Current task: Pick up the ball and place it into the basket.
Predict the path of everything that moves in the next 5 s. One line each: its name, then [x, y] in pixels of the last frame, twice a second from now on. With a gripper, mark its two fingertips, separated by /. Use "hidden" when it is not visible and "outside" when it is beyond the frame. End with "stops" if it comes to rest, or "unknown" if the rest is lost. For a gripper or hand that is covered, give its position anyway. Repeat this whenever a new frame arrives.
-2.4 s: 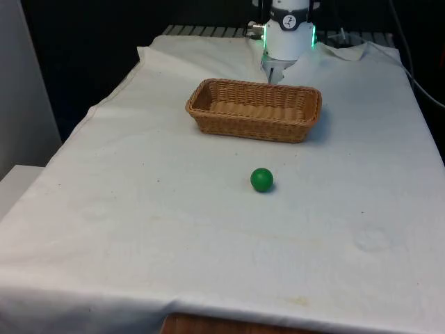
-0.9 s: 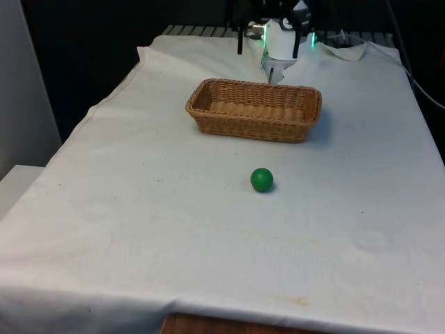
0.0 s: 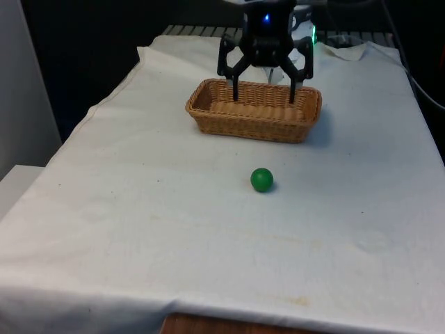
green ball: [261, 180] [261, 180] [261, 180] [261, 180] [262, 180] [263, 180] [264, 176] [266, 153] [267, 126] [268, 96] [264, 78]
black two-finger gripper: [236, 99]/[291, 102] [241, 125]/[295, 125] [243, 146]/[296, 146] [241, 164]/[292, 164] [245, 173]/[287, 173] [248, 181]/[281, 181] [251, 184]/[277, 184] [252, 162]/[280, 162] [253, 136]/[281, 135] [254, 106]/[281, 105] [250, 88]/[278, 87]

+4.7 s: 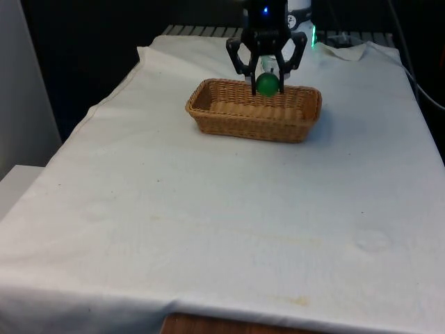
green ball: [268, 84] [262, 73] [259, 62] [262, 58] [268, 60] [271, 71] [272, 85] [270, 99] [271, 104] [273, 105] [275, 106]
black two-finger gripper: [254, 95]/[282, 93] [248, 83]/[276, 82] [246, 72]/[273, 71] [249, 66]/[275, 67] [255, 68]/[280, 69] [259, 79]/[283, 80] [261, 92]/[283, 93] [259, 104]/[281, 106] [257, 105]/[283, 108] [255, 100]/[288, 103] [252, 95]/[293, 97]

